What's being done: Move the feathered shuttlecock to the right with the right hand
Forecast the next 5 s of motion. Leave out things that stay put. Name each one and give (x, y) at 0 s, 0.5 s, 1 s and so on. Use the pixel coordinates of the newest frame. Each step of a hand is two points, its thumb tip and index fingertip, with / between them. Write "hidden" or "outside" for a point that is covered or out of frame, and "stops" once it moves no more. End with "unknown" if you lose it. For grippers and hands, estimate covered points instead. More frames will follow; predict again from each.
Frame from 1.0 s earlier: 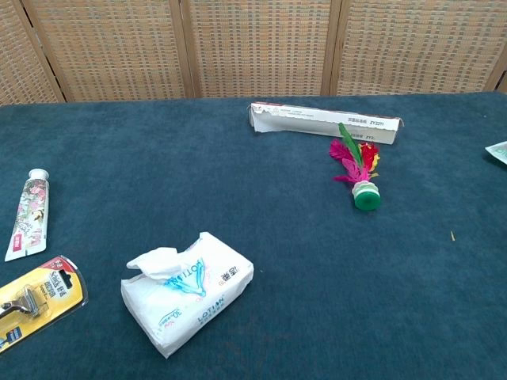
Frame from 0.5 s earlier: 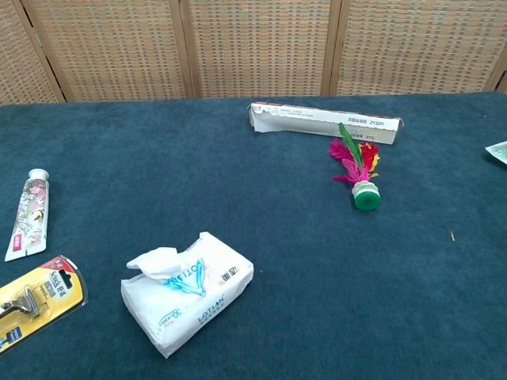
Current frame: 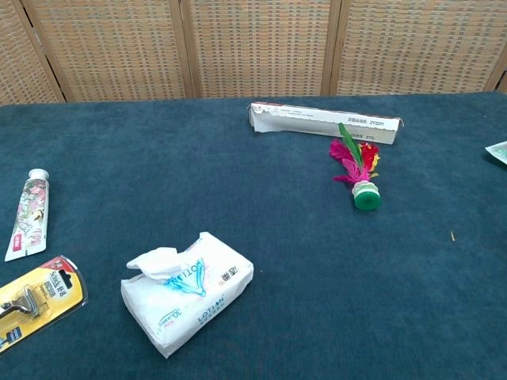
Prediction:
colorful feathered shuttlecock: (358, 169) (358, 169) (358, 169) (358, 169) (358, 169) (358, 169) (364, 167) (379, 164) (380, 164) (381, 162) (385, 157)
right robot hand: outside (479, 144)/(455, 67) (374, 146)/(360, 99) (334, 147)/(330, 108) (334, 154)/(334, 117) (337, 166)/(338, 129) (354, 162)/(356, 127) (368, 165)/(375, 131) (370, 164)/(378, 134) (371, 161)/(380, 135) (375, 151)/(383, 131)

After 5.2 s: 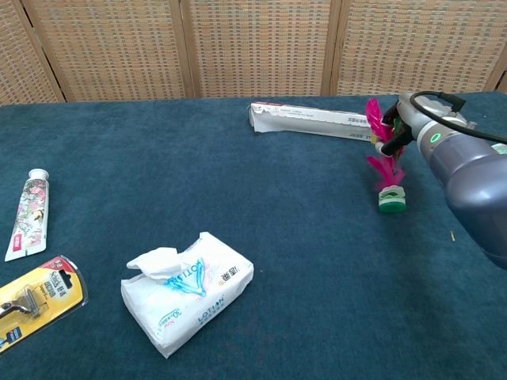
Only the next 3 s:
colorful feathered shuttlecock: (387, 154) (397, 132) (413, 112) (430, 132) (435, 133) stops
right robot hand: (377, 146)/(384, 128) (391, 120)/(395, 106) (415, 103)/(417, 93) (436, 114)/(437, 106) (446, 114)/(447, 97) (446, 101)/(447, 67) outside

